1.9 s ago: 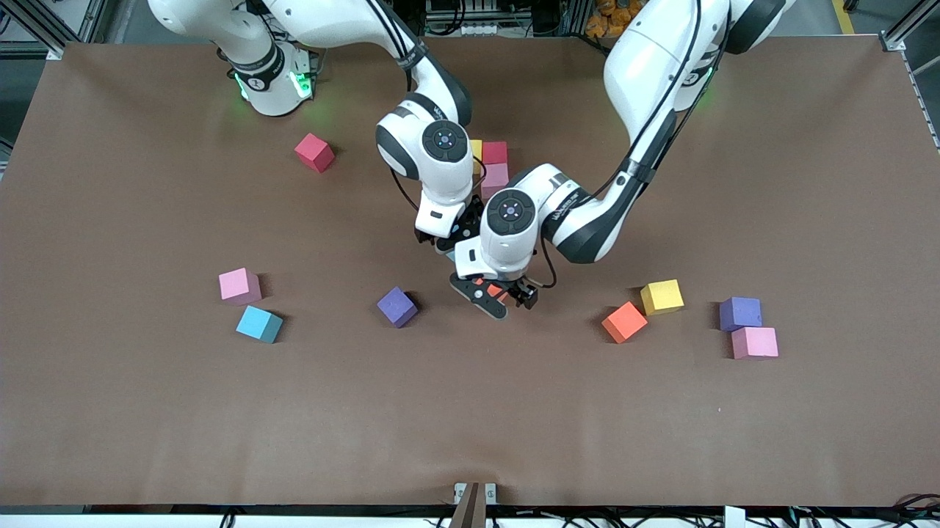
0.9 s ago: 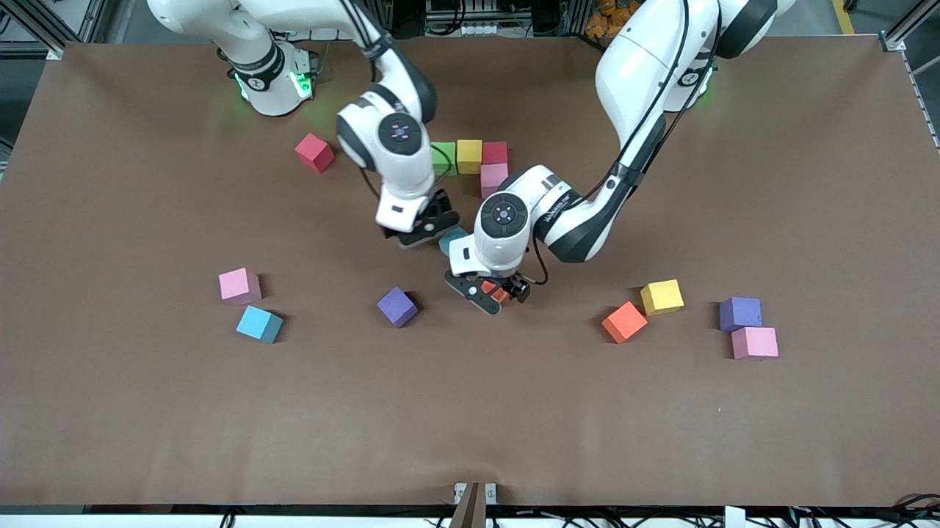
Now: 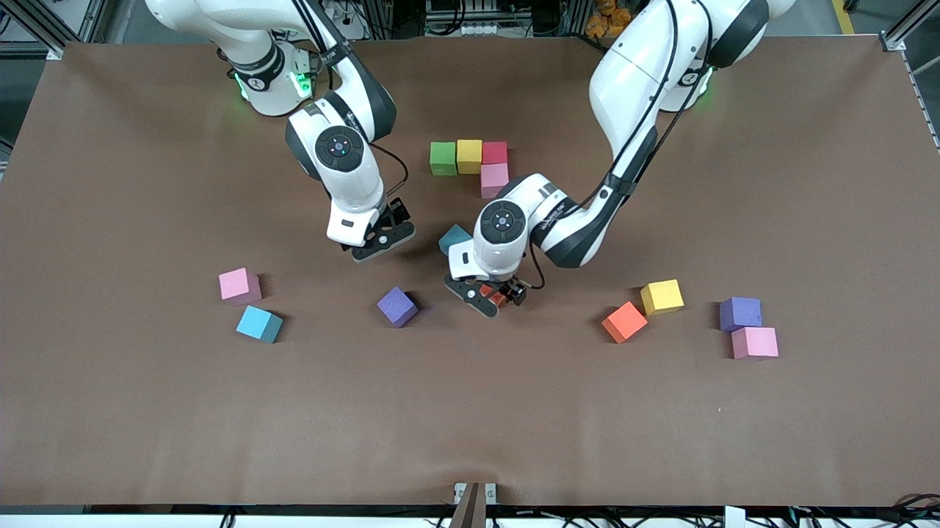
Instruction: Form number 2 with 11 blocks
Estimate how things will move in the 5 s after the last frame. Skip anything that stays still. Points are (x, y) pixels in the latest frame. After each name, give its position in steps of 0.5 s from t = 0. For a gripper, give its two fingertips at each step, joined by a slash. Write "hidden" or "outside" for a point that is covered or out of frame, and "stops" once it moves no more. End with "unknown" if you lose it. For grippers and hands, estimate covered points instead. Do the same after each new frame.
teal block: (457, 245) (457, 245) (457, 245) (457, 245) hidden hidden hidden hidden hidden (488, 229) hidden
orange block: (495, 287) (493, 291) (521, 312) (560, 326) (571, 330) (582, 335) (591, 338) (586, 332) (591, 326) stops
robot's left gripper: (476, 276)/(507, 298) (480, 284)/(500, 298) (509, 313)/(532, 326) (544, 327)/(569, 338) (561, 335)/(588, 345) (567, 338)/(594, 347) (563, 334)/(590, 344) (560, 327)/(586, 337) (566, 318)/(593, 328) stops
robot's right gripper: (359, 247)/(395, 229) (359, 247)/(395, 229) (363, 246)/(399, 228) (413, 244)/(445, 222) (438, 262)/(468, 240) (448, 260)/(476, 236) (446, 260)/(475, 237) (448, 256)/(466, 241) (460, 248)/(480, 238) (480, 224)/(501, 220) (482, 212)/(503, 211)

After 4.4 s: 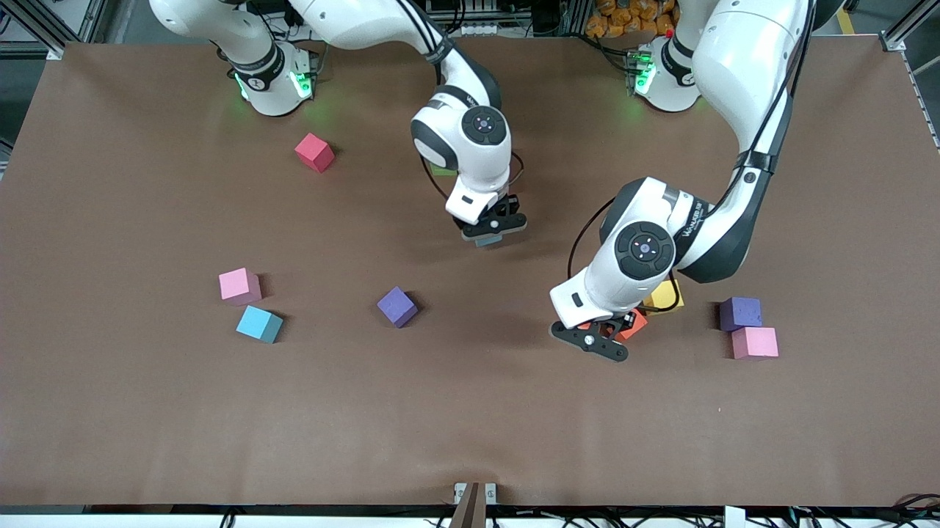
teal block: (488, 229) hidden hidden hidden hidden (498, 202) (498, 202) (498, 202) hidden hidden hidden
orange block: (593, 324) (594, 324) (595, 324) (598, 324) (601, 324) (603, 322) (607, 317) (611, 312) (587, 293) (545, 265) (501, 234)
robot's left gripper: (569, 315)/(596, 325) (571, 314)/(597, 326) (574, 315)/(600, 327) (576, 316)/(602, 328) (578, 315)/(604, 327) (579, 313)/(605, 326) (580, 313)/(607, 325) (585, 305)/(613, 318) (571, 293)/(600, 304) (524, 268)/(553, 274) (477, 234)/(504, 229)
robot's right gripper: (476, 229)/(496, 225) (483, 214)/(504, 213) (483, 209)/(504, 209) (485, 208)/(505, 208) (487, 206)/(507, 205) (481, 206)/(511, 204) (480, 209)/(517, 207) (459, 231)/(499, 233) (397, 275)/(434, 290) (374, 289)/(402, 316) (376, 295)/(401, 322)

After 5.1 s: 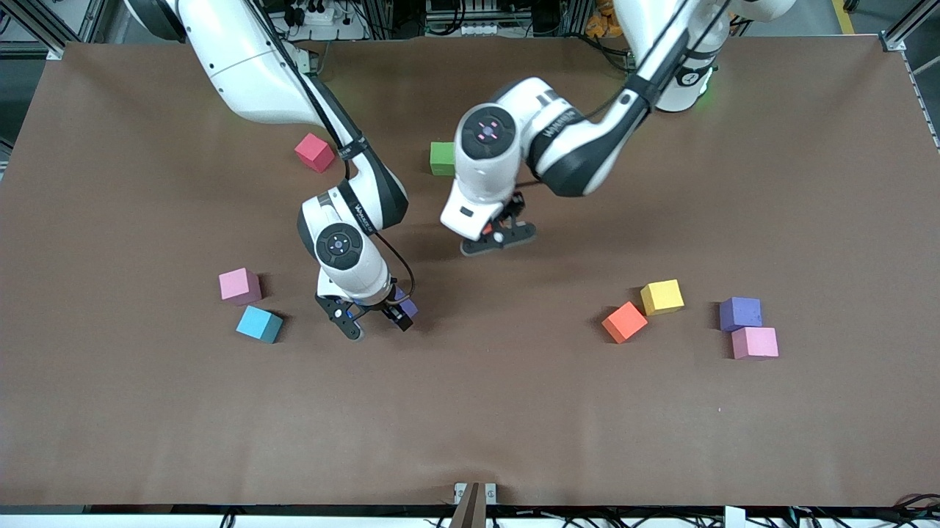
orange block: (495, 229) (486, 219) (471, 221) (463, 222) (455, 224) (453, 223) (458, 220) (462, 216) (464, 208) stops
purple block: (397, 307) (398, 308) (377, 318) (341, 322) (306, 325) (301, 322) (324, 316) (348, 308) (360, 300) stops
robot's left gripper: (470, 230)/(496, 223) (464, 220)/(489, 212) (460, 221)/(486, 223) (451, 214)/(473, 226) (449, 214)/(462, 231) (444, 214)/(451, 234) (452, 208)/(456, 228) (459, 206)/(460, 227) (463, 197)/(463, 218) stops
robot's right gripper: (376, 295)/(401, 323) (384, 300)/(403, 320) (365, 314)/(380, 331) (332, 316)/(345, 334) (289, 324)/(299, 343) (276, 320)/(288, 339) (283, 323)/(296, 341) (338, 305)/(354, 319) (346, 299)/(364, 312) (343, 295)/(361, 309) (342, 292)/(359, 305)

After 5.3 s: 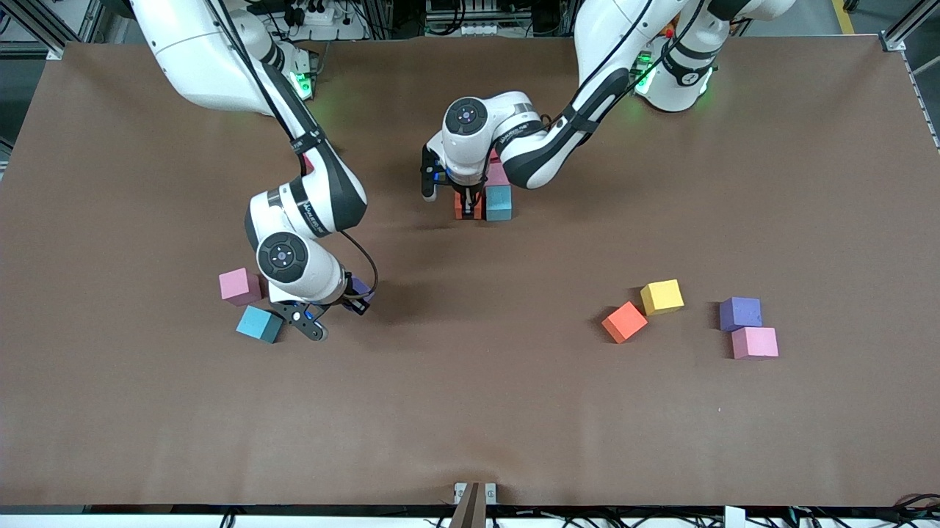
purple block: (355, 293) (356, 293) (361, 291) (366, 289) (369, 285) (372, 282) (372, 278) (356, 277) (340, 275) (339, 272) (347, 262)
robot's right gripper: (341, 290)/(358, 303) (341, 289)/(358, 303) (342, 289)/(359, 303) (352, 284)/(368, 299) (352, 283)/(369, 297) (356, 279)/(372, 293) (359, 275)/(376, 290) (332, 277)/(348, 294) (320, 274)/(336, 291) (321, 272)/(336, 289) (335, 260)/(350, 277)

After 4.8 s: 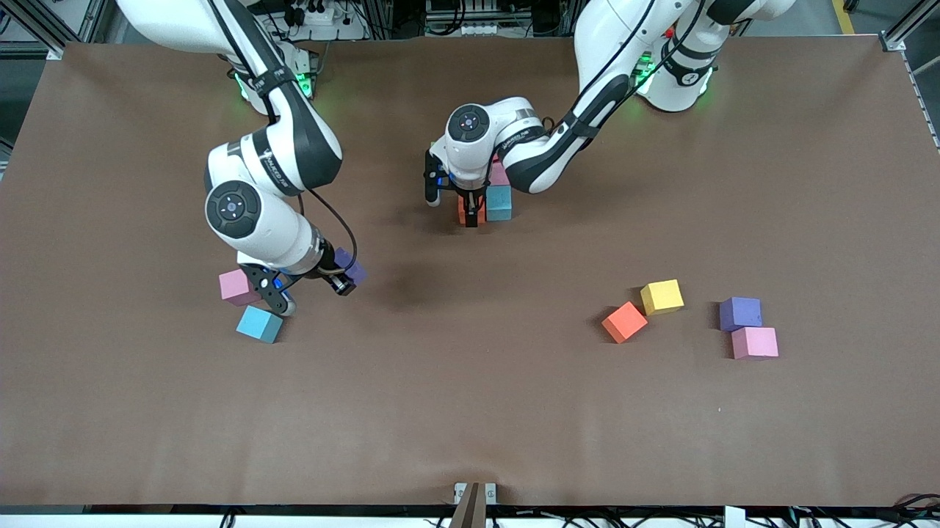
purple block: (347, 268) (348, 255) (350, 254) (354, 253) (368, 249) (400, 225) (430, 200) (431, 202) (434, 207) (438, 211) (440, 212)
robot's left gripper: (469, 188)/(470, 221) (467, 186)/(468, 219) (464, 182)/(465, 215) (467, 181)/(469, 216) (478, 187)/(482, 225) (535, 226)/(552, 264) (590, 262)/(617, 296) (606, 276)/(634, 309) (614, 300)/(645, 331) (614, 308)/(644, 338) (611, 310)/(641, 340)
robot's right gripper: (333, 266)/(347, 283) (335, 253)/(349, 270) (336, 251)/(351, 269) (338, 249)/(353, 267) (355, 245)/(368, 263) (389, 222)/(401, 239) (424, 190)/(432, 207) (423, 196)/(428, 214) (429, 202)/(433, 221) (434, 206)/(437, 225) (436, 208)/(439, 226)

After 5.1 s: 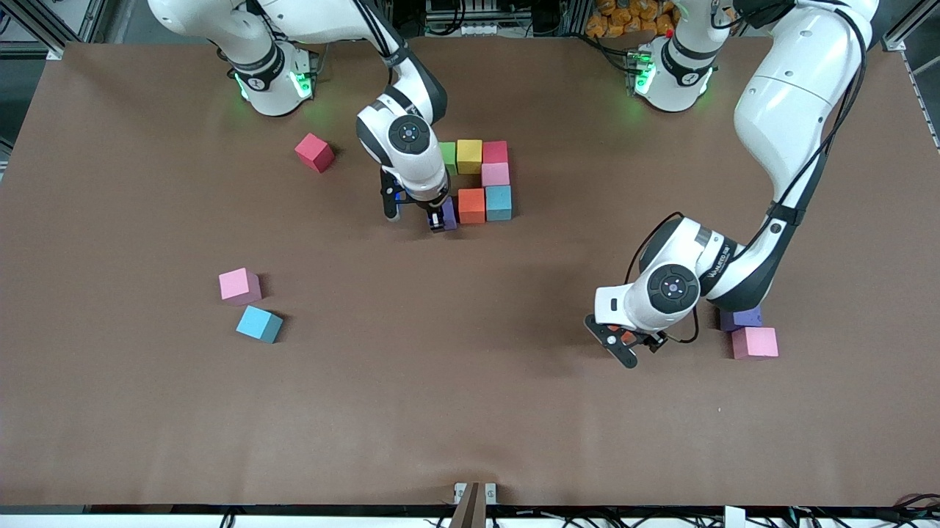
orange block: (624, 321) (624, 323) (624, 326) (624, 329) (610, 327) (589, 324) (568, 320) (545, 308) (529, 300) (518, 295) (510, 290)
robot's left gripper: (611, 310)/(641, 340) (614, 312)/(644, 341) (614, 314)/(643, 343) (615, 318)/(634, 338) (614, 322)/(631, 340) (589, 321)/(609, 336) (555, 310)/(576, 322) (534, 300)/(556, 310) (513, 289)/(536, 296) (499, 279)/(522, 284) (491, 279)/(514, 282)
robot's right gripper: (436, 208)/(439, 226) (436, 206)/(439, 224) (438, 204)/(441, 222) (439, 202)/(442, 221) (436, 193)/(441, 226) (434, 192)/(439, 226) (420, 193)/(431, 228) (358, 216)/(379, 250) (293, 241)/(326, 266) (254, 260)/(294, 274) (220, 271)/(264, 274)

